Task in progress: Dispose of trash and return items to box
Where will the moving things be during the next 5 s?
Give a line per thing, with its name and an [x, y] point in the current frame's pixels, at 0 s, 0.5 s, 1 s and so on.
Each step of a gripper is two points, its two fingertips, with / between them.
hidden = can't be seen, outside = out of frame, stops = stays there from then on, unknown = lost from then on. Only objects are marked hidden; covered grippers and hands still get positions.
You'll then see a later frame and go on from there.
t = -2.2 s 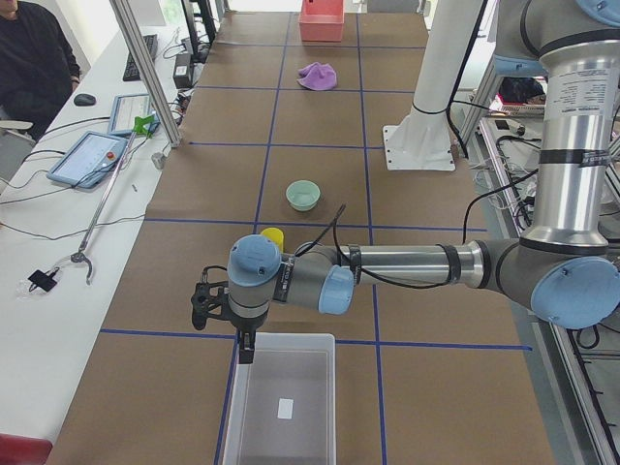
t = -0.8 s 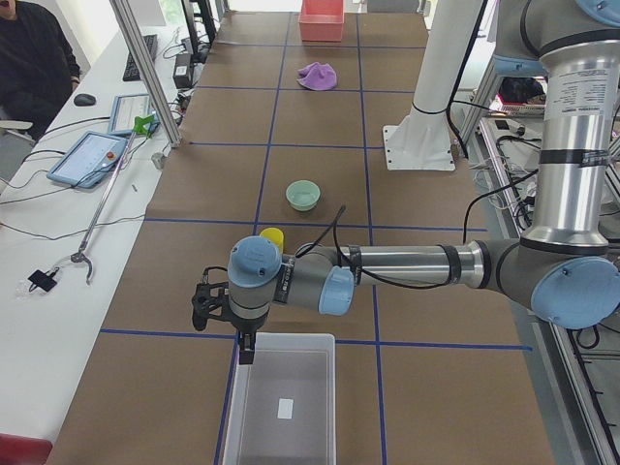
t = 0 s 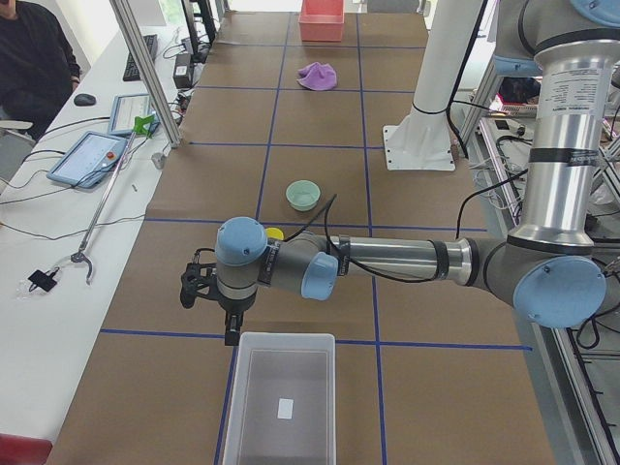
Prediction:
yellow cup: [272, 243] [272, 243] [272, 243] [272, 243] [272, 243] [265, 263] [257, 285] [257, 314] [285, 370] [304, 410] [305, 415]
robot's left gripper: [231, 335]/[236, 299] [236, 293]/[242, 263] [250, 262]/[251, 236] [263, 262]/[262, 237] [271, 265]/[271, 242] [275, 251]/[275, 250] [266, 251]/[266, 250] [249, 329]/[249, 328] [285, 400]/[285, 399] [300, 430]/[301, 428] [300, 434]/[300, 433]

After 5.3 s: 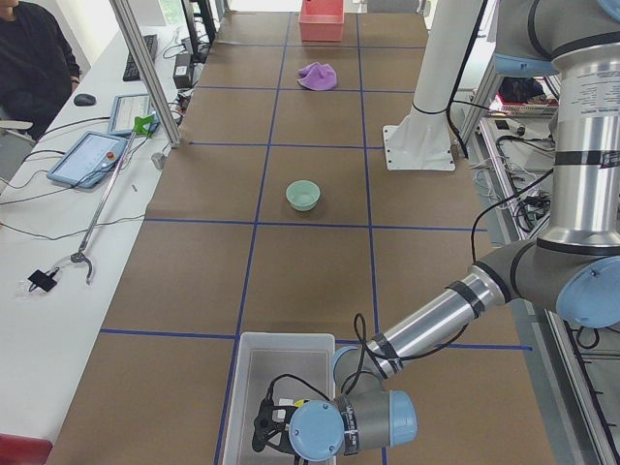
pale green bowl: [303, 195] [303, 195] [303, 195] [303, 195] [303, 195] [303, 195] [303, 195] [304, 194] [304, 200] [301, 215] [298, 230]
robot's left gripper: [303, 436]/[303, 435] [302, 442]/[304, 430] [273, 438]/[282, 400] [224, 339]/[232, 300] [281, 250]/[278, 223] [299, 222]/[294, 200] [301, 214]/[296, 194] [303, 214]/[300, 199] [308, 201]/[308, 200] [305, 194]/[305, 194] [300, 236]/[300, 236]

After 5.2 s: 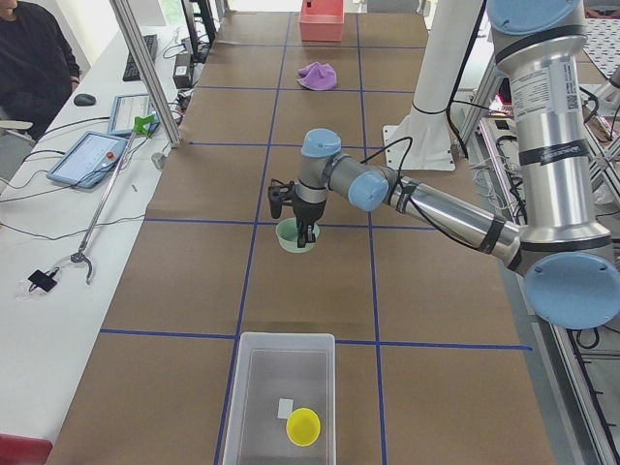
pale green bowl: [297, 234] [271, 305] [262, 350] [257, 376] [257, 365] [266, 370] [274, 375] [276, 394] stops
robot's left gripper: [299, 254]/[299, 254] [272, 322]/[272, 321] [257, 384]/[257, 383] [256, 394]/[256, 393] [258, 376]/[258, 376] [268, 381]/[268, 381] [276, 392]/[276, 391] [274, 408]/[275, 388] [264, 400]/[268, 366] [246, 335]/[251, 304] [244, 288]/[245, 257]
robot's right gripper: [310, 9]/[311, 2] [310, 9]/[311, 2] [309, 9]/[310, 2] [309, 9]/[310, 2] [309, 9]/[310, 2] [309, 9]/[310, 2] [309, 9]/[310, 2] [309, 9]/[310, 2] [309, 9]/[310, 2] [309, 11]/[310, 4] [306, 28]/[306, 23]

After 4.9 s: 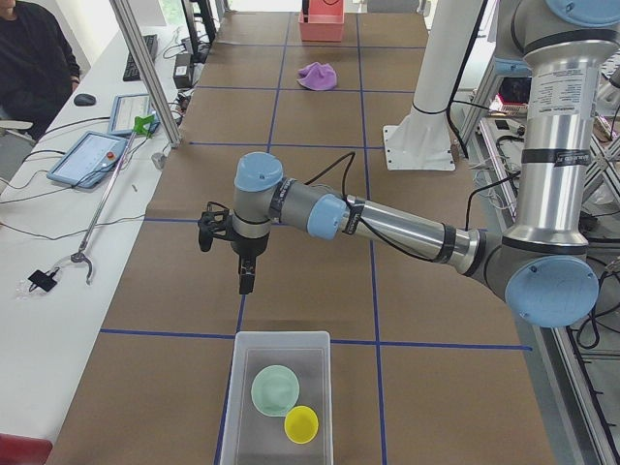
purple cloth: [317, 77] [317, 77] [317, 77] [317, 77] [316, 78] [315, 77] [310, 57] [308, 39] [314, 28] [321, 17] [325, 9]
robot's left gripper: [243, 295]/[245, 264] [244, 281]/[244, 251] [244, 281]/[244, 250] [242, 279]/[242, 249] [242, 278]/[242, 248] [242, 277]/[243, 247] [240, 272]/[241, 242] [239, 264]/[239, 234] [239, 264]/[239, 234] [240, 264]/[241, 235] [242, 266]/[243, 237]
robot's right gripper: [307, 22]/[307, 16] [306, 47]/[307, 41] [307, 61]/[307, 54] [313, 73]/[312, 65] [313, 80]/[312, 76] [307, 69]/[307, 69] [302, 36]/[302, 36] [309, 5]/[309, 4] outside outside [321, 1]/[321, 1]

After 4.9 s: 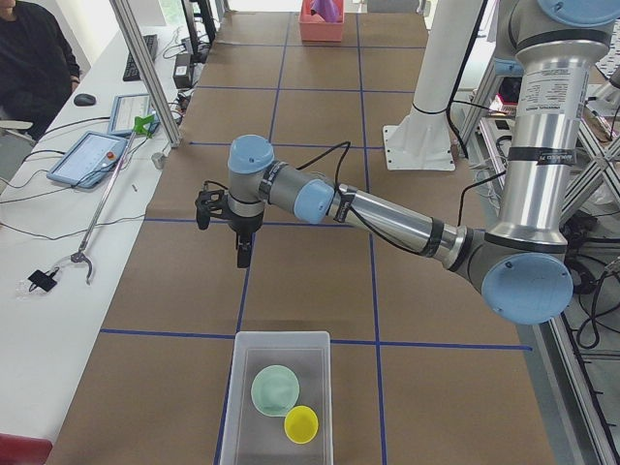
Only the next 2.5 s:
robot's left gripper: [242, 266]/[243, 237] [243, 266]/[244, 237] [242, 262]/[243, 233] [249, 258]/[250, 228] [258, 295]/[259, 262] [264, 332]/[263, 296]
robot's right gripper: outside [319, 3]/[319, 1] outside outside outside [311, 5]/outside

